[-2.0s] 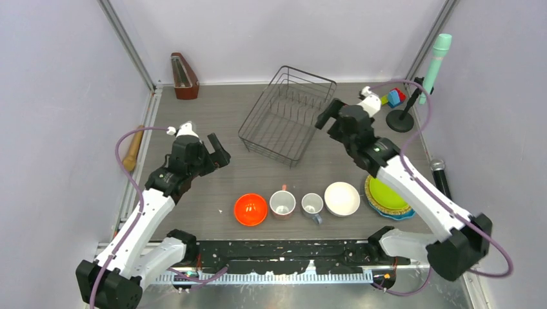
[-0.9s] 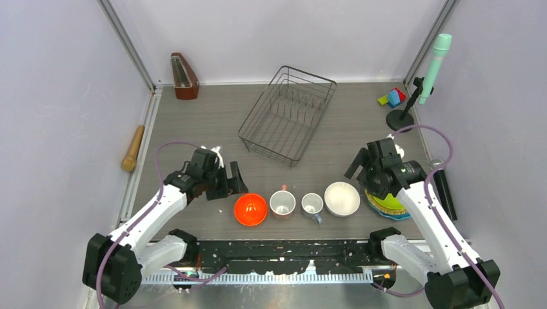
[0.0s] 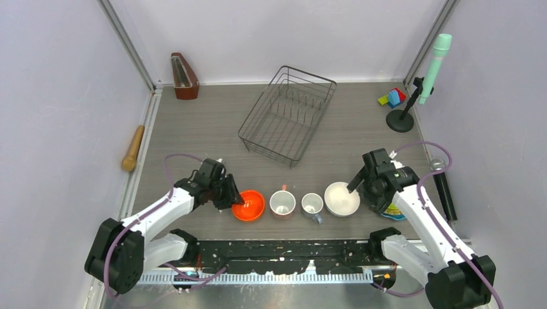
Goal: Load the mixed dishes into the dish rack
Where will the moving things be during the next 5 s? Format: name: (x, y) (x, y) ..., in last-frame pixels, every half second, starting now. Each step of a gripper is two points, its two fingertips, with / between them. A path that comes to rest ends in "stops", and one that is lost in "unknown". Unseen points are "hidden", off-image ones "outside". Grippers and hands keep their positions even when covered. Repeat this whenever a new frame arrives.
orange bowl: (249, 206) (237, 185) (235, 170) (243, 157) (255, 134) (261, 123) (265, 122) (267, 122) (269, 123) (280, 122) (282, 125)
robot's left gripper: (236, 204)/(243, 202) (230, 189)/(231, 189) (221, 176)/(223, 175) (235, 163)/(236, 162) (249, 139)/(250, 139) (256, 129)/(256, 128) (261, 128)/(262, 128) (264, 130)/(265, 129) (266, 130)/(267, 129) (253, 130)/(260, 123) (229, 139)/(242, 128)
robot's right gripper: (351, 192)/(370, 207) (341, 195)/(358, 209) (335, 182)/(355, 199) (336, 158)/(359, 170) (299, 141)/(316, 147) (281, 135)/(297, 140) (269, 129)/(286, 134) (267, 126)/(283, 130) (269, 125)/(282, 128) (274, 125)/(291, 127) (272, 121)/(290, 116)

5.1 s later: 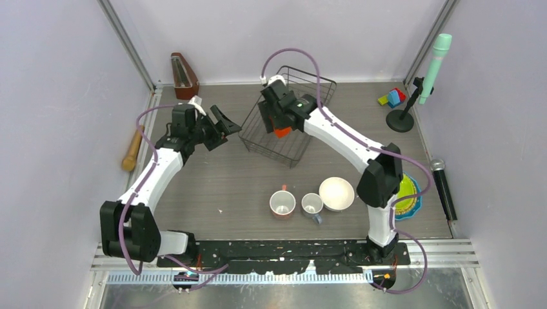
orange bowl: (282, 125) (284, 133) (285, 141) (282, 146) (279, 147) (279, 146) (279, 147) (279, 155) (279, 163) (279, 164) (275, 161)
black wire dish rack: (287, 115) (287, 117) (286, 119) (282, 125) (281, 126) (282, 126) (282, 126) (282, 126) (281, 126) (281, 126) (276, 124)
robot's left gripper: (228, 140)/(241, 129) (227, 144)/(240, 134) (224, 145)/(238, 135) (223, 146)/(238, 136) (216, 147)/(233, 134) (227, 144)/(245, 136) (227, 144)/(239, 138) (230, 144)/(234, 142) (228, 145)/(235, 143) (226, 143)/(231, 141) (228, 140)/(229, 140)
robot's right gripper: (272, 125)/(290, 118) (284, 136)/(298, 125) (277, 148)/(294, 133) (269, 155)/(288, 142) (278, 130)/(301, 123) (273, 118)/(294, 115) (266, 134)/(283, 131) (271, 150)/(281, 146) (271, 151)/(289, 145) (323, 153)/(344, 153) (344, 184)/(361, 190)

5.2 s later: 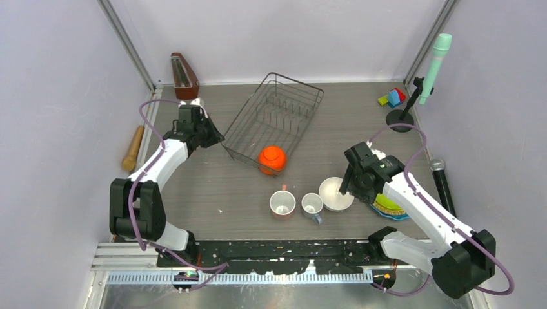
white bowl: (337, 194) (334, 193) (329, 174) (319, 149) (307, 140) (292, 131) (285, 123) (286, 119) (286, 119) (287, 124) (281, 127)
robot's left gripper: (221, 139)/(222, 138) (215, 141)/(224, 136) (221, 135)/(236, 126) (271, 135)/(289, 133) (286, 134)/(301, 136) (288, 140)/(289, 140) (279, 129)/(280, 129) (280, 124)/(280, 124) (280, 125)/(281, 124) (269, 131)/(278, 127) (232, 129)/(251, 123)
robot's right gripper: (344, 193)/(360, 199) (342, 202)/(348, 205) (350, 179)/(351, 179) (334, 154)/(334, 155) (327, 148)/(328, 149) (309, 140)/(331, 145) (290, 120)/(307, 127) (288, 120)/(305, 128) (287, 120)/(300, 125) (283, 124)/(297, 130) (278, 126)/(297, 127)

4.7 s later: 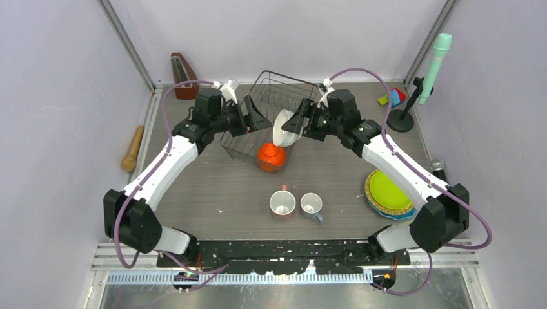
orange bowl: (271, 156) (271, 156) (271, 156) (271, 156) (271, 156) (271, 156) (271, 156) (270, 157) (267, 160) (265, 162) (257, 165)
white bowl: (288, 128) (275, 126) (267, 128) (261, 131) (257, 134) (258, 135) (259, 134) (260, 133) (261, 134) (262, 135) (259, 138)
black wire dish rack: (269, 120) (269, 120) (269, 120) (269, 120) (269, 120) (269, 120) (269, 120) (271, 122) (274, 126) (277, 129) (273, 131)
robot's left gripper: (255, 129)/(271, 124) (216, 136)/(235, 128) (200, 145)/(219, 135) (198, 149)/(217, 139) (198, 150)/(217, 140) (198, 150)/(217, 140) (201, 150)/(219, 141) (213, 155)/(231, 146) (233, 161)/(247, 150) (237, 152)/(238, 151) (217, 155)/(226, 145)
robot's right gripper: (283, 128)/(299, 132) (264, 126)/(283, 120) (263, 138)/(275, 122) (261, 133)/(269, 116) (251, 133)/(259, 116) (246, 142)/(257, 122) (241, 135)/(255, 116) (293, 110)/(318, 110) (347, 128)/(372, 138) (367, 140)/(392, 155) (382, 159)/(402, 179)

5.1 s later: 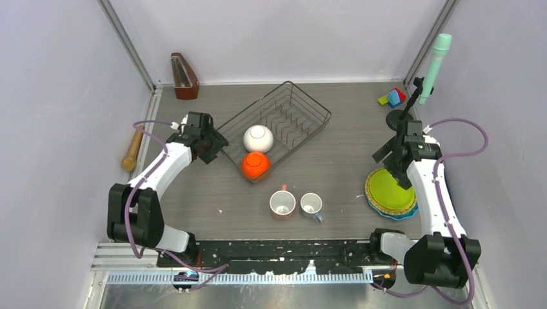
lime green plate: (391, 190) (391, 190) (387, 188) (382, 187) (378, 184) (369, 178) (365, 176) (363, 177) (365, 176) (349, 154) (302, 96)
blue dotted plate: (392, 195) (392, 195) (389, 194) (385, 192) stops
robot's left gripper: (216, 156)/(226, 144) (206, 147)/(228, 135) (206, 149)/(229, 141) (210, 149)/(232, 141) (235, 147)/(258, 144) (282, 147)/(301, 154) (328, 161)/(344, 174) (341, 166)/(355, 180) (354, 172)/(355, 173) (337, 148)/(339, 149) (283, 95)/(285, 96)
robot's right gripper: (379, 163)/(399, 182) (368, 172)/(386, 190) (370, 174)/(377, 181) (361, 169)/(362, 170) (365, 165)/(366, 166) (362, 156)/(363, 157) (363, 157)/(363, 157) (362, 159)/(362, 160) (365, 155)/(368, 161) (392, 129)/(404, 146) (386, 135)/(399, 150)

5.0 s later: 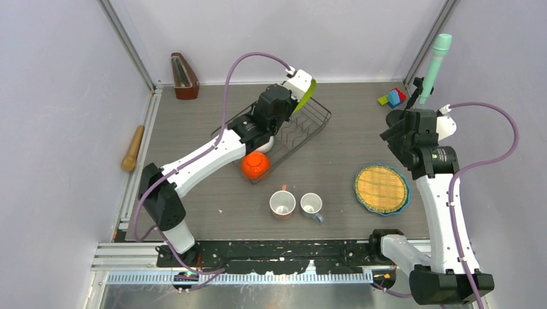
lime green plate: (302, 96) hidden hidden (272, 110) stops
yellow woven-pattern plate: (381, 189) (381, 189) (381, 189) (381, 189) (381, 189) (381, 189) (381, 186) (381, 182) (381, 178) (374, 174) (374, 177)
robot's left gripper: (287, 97)/(289, 98) (264, 94)/(265, 95) (268, 98)/(269, 99) (264, 105)/(265, 106) (255, 96)/(268, 105) (254, 90)/(273, 101) (262, 112)/(282, 118) (265, 123)/(285, 127) (278, 124)/(296, 129) (330, 162)/(347, 174) (335, 168)/(351, 179)
robot's right gripper: (387, 135)/(400, 151) (383, 132)/(395, 147) (381, 133)/(393, 147) (379, 132)/(391, 147) (375, 140)/(394, 161) (366, 164)/(386, 180) (362, 166)/(379, 180) (372, 168)/(372, 168) (373, 158)/(373, 158) stops

